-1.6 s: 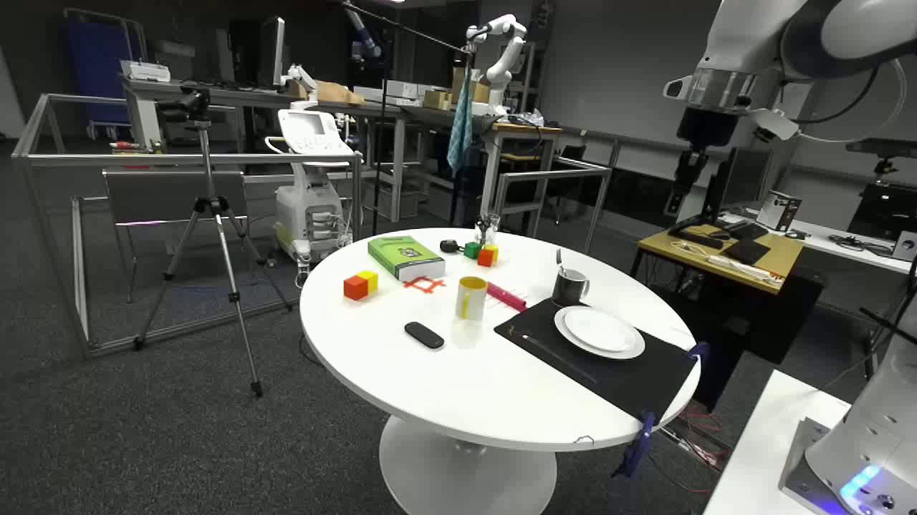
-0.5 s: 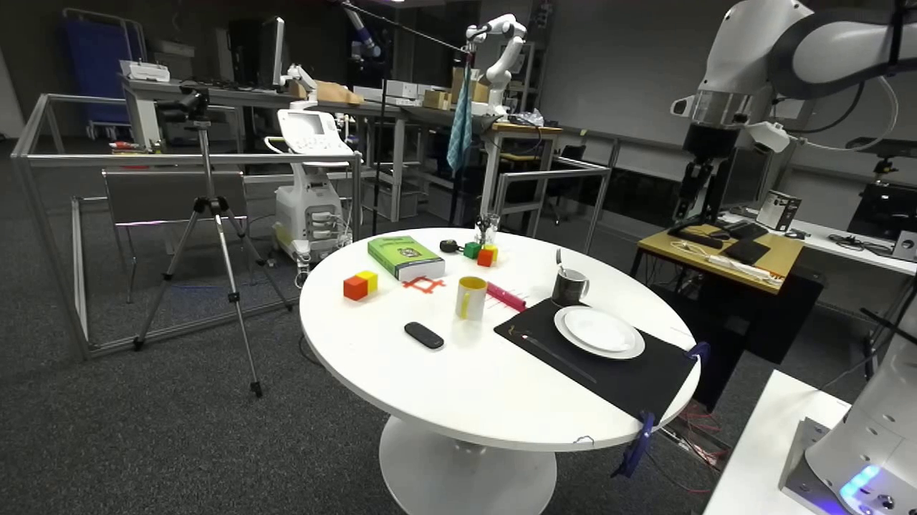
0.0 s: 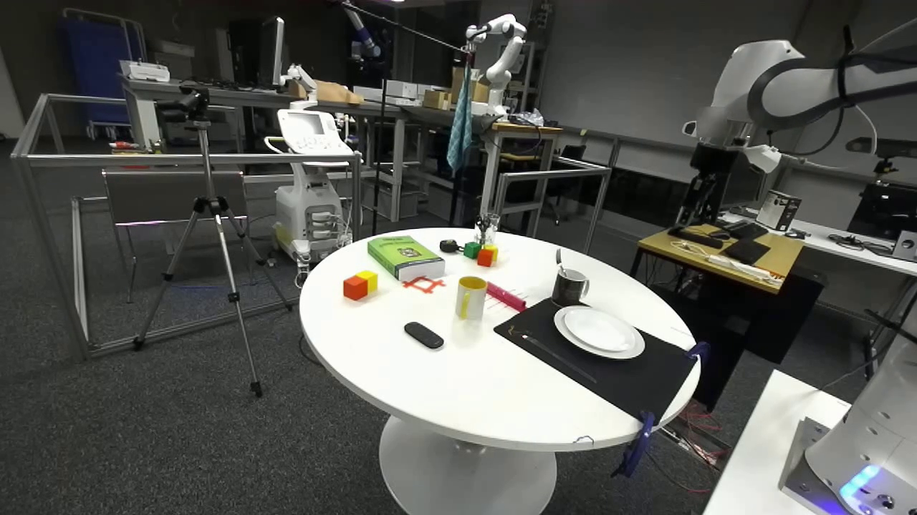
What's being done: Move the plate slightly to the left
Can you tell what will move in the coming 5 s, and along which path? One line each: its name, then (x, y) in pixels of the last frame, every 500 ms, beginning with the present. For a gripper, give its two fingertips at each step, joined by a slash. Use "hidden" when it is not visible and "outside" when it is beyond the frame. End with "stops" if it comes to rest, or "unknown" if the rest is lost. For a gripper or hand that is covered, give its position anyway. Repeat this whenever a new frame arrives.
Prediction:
gripper: (690, 216)/(681, 226) (686, 228)/(670, 236) (696, 243)/(669, 246) (706, 249)/(672, 247) (708, 239)/(673, 232) (701, 236)/(666, 227) (701, 236)/(666, 227) (695, 240)/(662, 230) (681, 253)/(650, 242) (673, 267)/(642, 257) (665, 281)/(634, 270)

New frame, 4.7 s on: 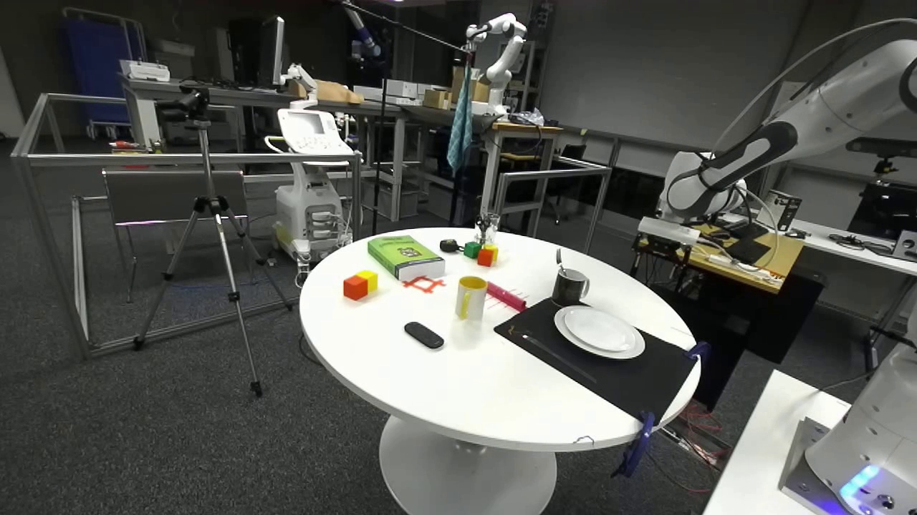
gripper: (669, 276)/(638, 266) (665, 280)/(634, 269) (661, 283)/(631, 273) (647, 295)/(618, 284) (642, 303)/(613, 292) (637, 308)/(609, 297) (631, 311)/(603, 301) (627, 314)/(599, 304) (625, 318)/(598, 307) stops

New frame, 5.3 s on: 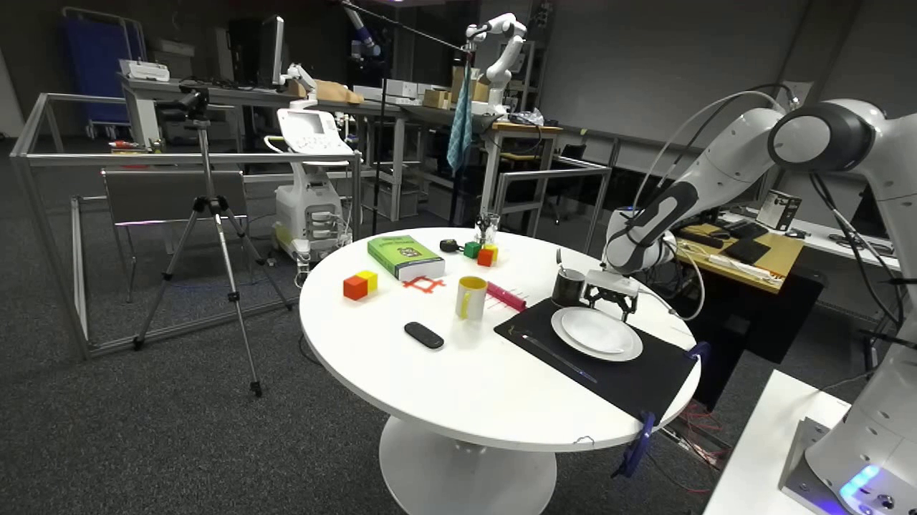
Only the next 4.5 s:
gripper: (621, 322)/(592, 313) (621, 322)/(592, 313) (620, 321)/(591, 313) (625, 317)/(596, 309) (634, 303)/(604, 297) (635, 282)/(605, 275) (623, 270)/(592, 264) (607, 267)/(577, 264) (590, 268)/(560, 267) (586, 269)/(557, 269)

